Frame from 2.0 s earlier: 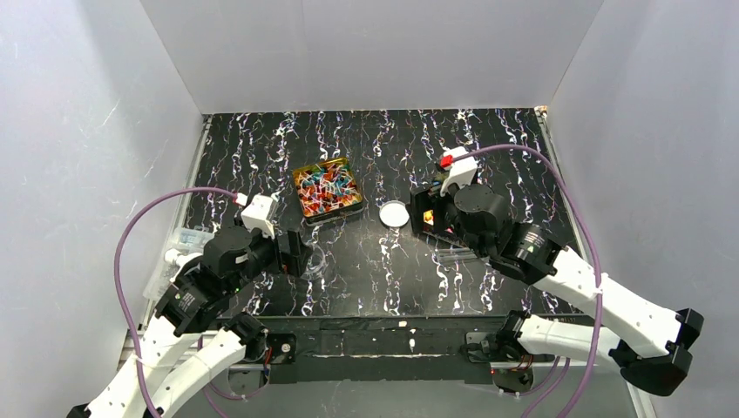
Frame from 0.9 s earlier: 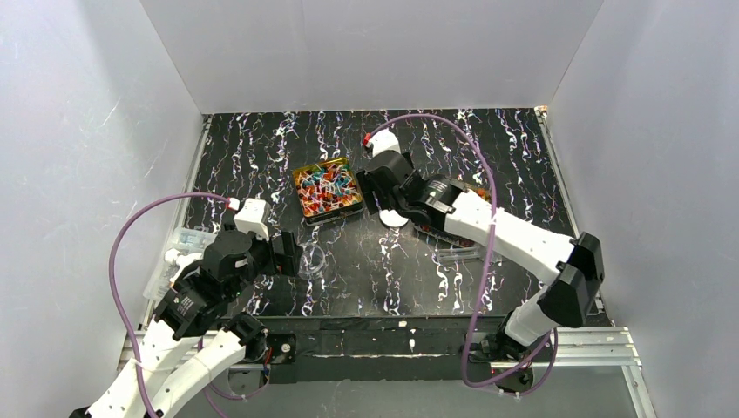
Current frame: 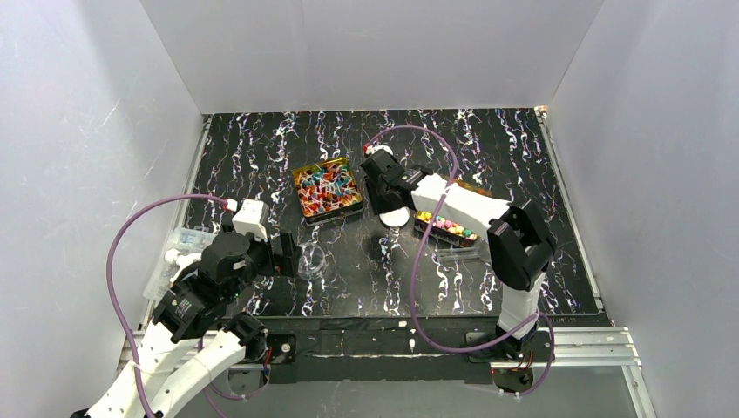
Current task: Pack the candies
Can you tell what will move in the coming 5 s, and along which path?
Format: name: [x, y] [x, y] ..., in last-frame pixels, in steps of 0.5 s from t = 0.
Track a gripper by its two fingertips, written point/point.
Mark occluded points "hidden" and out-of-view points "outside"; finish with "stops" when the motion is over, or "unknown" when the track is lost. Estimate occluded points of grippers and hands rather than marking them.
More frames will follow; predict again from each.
white round lid: [394, 214] [394, 214] [394, 214] [394, 217] [398, 233] [411, 257] [424, 276] [431, 285] stops
robot's right gripper: [377, 207]/[390, 204] [377, 216]/[387, 213] [379, 220]/[385, 218] [381, 220]/[381, 220] [386, 232]/[386, 232] [399, 262]/[399, 262] [412, 283]/[412, 283] [412, 289]/[420, 286] [398, 253]/[413, 248] [414, 209]/[433, 207] [420, 197]/[438, 199]

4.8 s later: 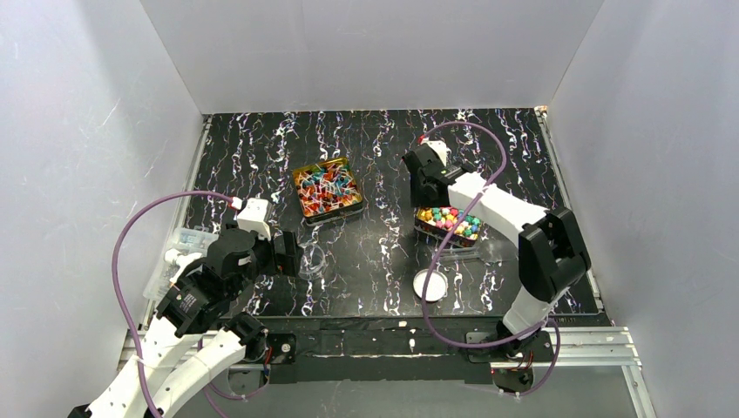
tin of colourful round candies: [454, 210] [453, 209] [453, 207] [439, 201] [422, 197] [415, 195] stops
robot's right gripper: [420, 201]/[439, 201] [417, 194]/[433, 196] [421, 196]/[421, 196] [408, 193]/[408, 193] [388, 193]/[388, 193] [377, 190]/[389, 191] [395, 187]/[420, 189] [428, 212]/[453, 219] [445, 239]/[472, 255] [450, 241]/[471, 263] [452, 238]/[469, 259]

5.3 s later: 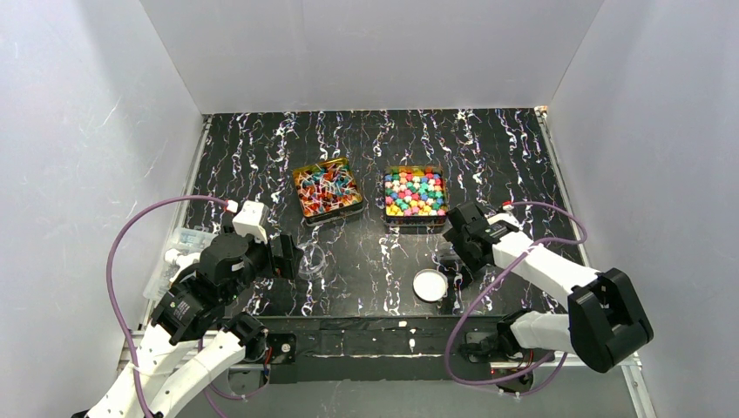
clear plastic scoop: [472, 252] [472, 252] [470, 247] [465, 228] [452, 197] [431, 214] [411, 231] [392, 253] [376, 279] [363, 301] [363, 302]
robot's left gripper: [268, 243]/[303, 251] [269, 243]/[303, 251] [269, 243]/[303, 251] [270, 244]/[305, 251] [279, 244]/[312, 254] [299, 247]/[326, 267] [311, 246]/[326, 284] [319, 238]/[329, 285] [320, 238]/[330, 286] [328, 261]/[328, 296] [333, 271]/[332, 286]
robot's right gripper: [452, 239]/[469, 259] [454, 242]/[466, 257] [458, 248]/[464, 254] [460, 230]/[468, 236] [443, 220]/[453, 222] [421, 235]/[427, 233] [413, 257]/[415, 253] [406, 286]/[405, 281] [393, 318]/[391, 312] [389, 320]/[385, 314] [388, 323]/[384, 317]

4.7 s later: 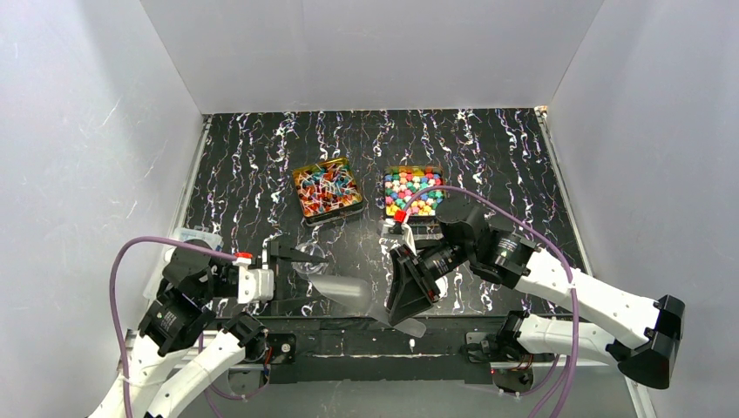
clear plastic scoop: [363, 301] [363, 303] [363, 303] [360, 301] [353, 281] [349, 265] [352, 269] [354, 277] [356, 281] [359, 283] [360, 276]
robot's left gripper: [329, 264]/[329, 294] [333, 271]/[332, 286] [332, 276]/[332, 278] [328, 278]/[328, 280] [321, 265]/[322, 266] [318, 261]/[319, 262] [322, 271]/[323, 271] [327, 282]/[327, 282] [328, 284]/[329, 284] [331, 285]/[332, 285] [318, 275]/[336, 273]
robot's right gripper: [388, 321]/[385, 315] [388, 323]/[384, 317] [387, 322]/[384, 316] [387, 318]/[382, 297] [382, 283]/[388, 251] [377, 277]/[383, 240] [365, 298]/[367, 260] [368, 287]/[371, 260] [368, 288]/[370, 269] [370, 289]/[372, 275] [374, 281]/[377, 267]

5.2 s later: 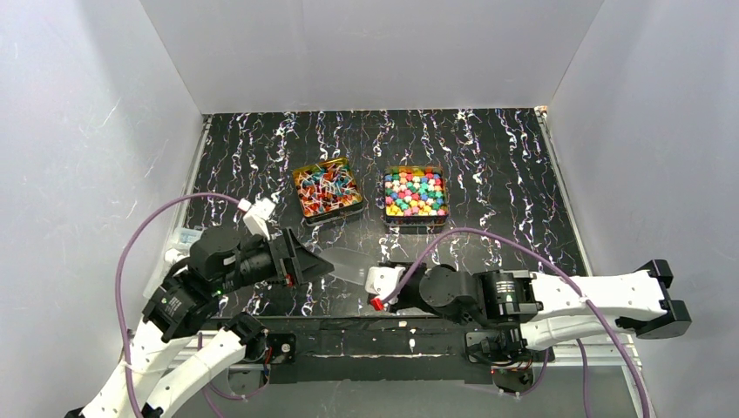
gold tin of lollipops: [327, 191] [327, 191] [327, 191] [327, 191] [329, 191] [333, 194] [337, 200] [344, 216] [352, 230] stops
clear plastic scoop: [358, 269] [379, 239] [395, 215] [395, 214] [391, 212] [390, 211] [390, 211] [381, 214] [373, 225] [375, 231] [378, 236]
robot's left gripper: [313, 268]/[334, 267] [298, 238]/[330, 238] [277, 215]/[305, 208] [284, 199]/[304, 193] [297, 200]/[308, 197] [306, 202]/[306, 202] [316, 212]/[316, 212] [321, 227]/[321, 227] [327, 239]/[328, 239] [323, 234]/[334, 232] [295, 238]/[316, 232]
robot's right gripper: [376, 278]/[380, 264] [402, 235]/[409, 224] [412, 223]/[419, 213] [410, 224]/[417, 213] [410, 224]/[416, 213] [409, 225]/[416, 215] [407, 226]/[413, 215] [407, 230]/[412, 219] [408, 241]/[412, 230] [403, 248]/[407, 237] [391, 247]/[394, 236]

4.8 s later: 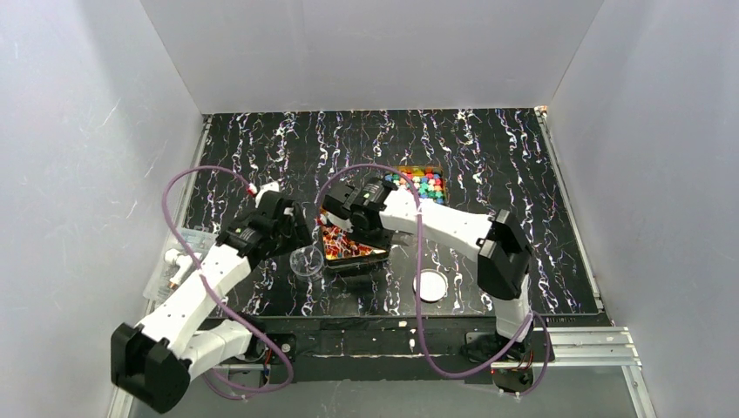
clear plastic scoop: [381, 236] [372, 236] [364, 236] [359, 235] [357, 233] [353, 230] [349, 225] [352, 229] [359, 237] [369, 242] [387, 249]
clear round jar: [306, 260] [306, 260] [305, 260] [304, 261] [304, 261] [304, 261] [304, 261] [304, 261] [305, 264] [314, 272] [331, 284]
robot's left gripper: [286, 245]/[309, 238] [270, 251]/[297, 242] [266, 255]/[293, 248] [267, 257]/[295, 250] [273, 261]/[301, 254] [275, 263]/[303, 256] [279, 268]/[303, 261] [287, 266]/[299, 263] [292, 268]/[293, 268] [298, 273]/[298, 273] [319, 281]/[319, 281]
robot's right gripper: [388, 246]/[391, 236] [380, 247]/[384, 237] [365, 248]/[369, 239] [357, 241]/[361, 232] [357, 239]/[362, 230] [360, 237]/[365, 229] [363, 229]/[368, 220] [376, 245]/[381, 234] [385, 254]/[391, 243] [393, 258]/[398, 247] [406, 264]/[412, 254]

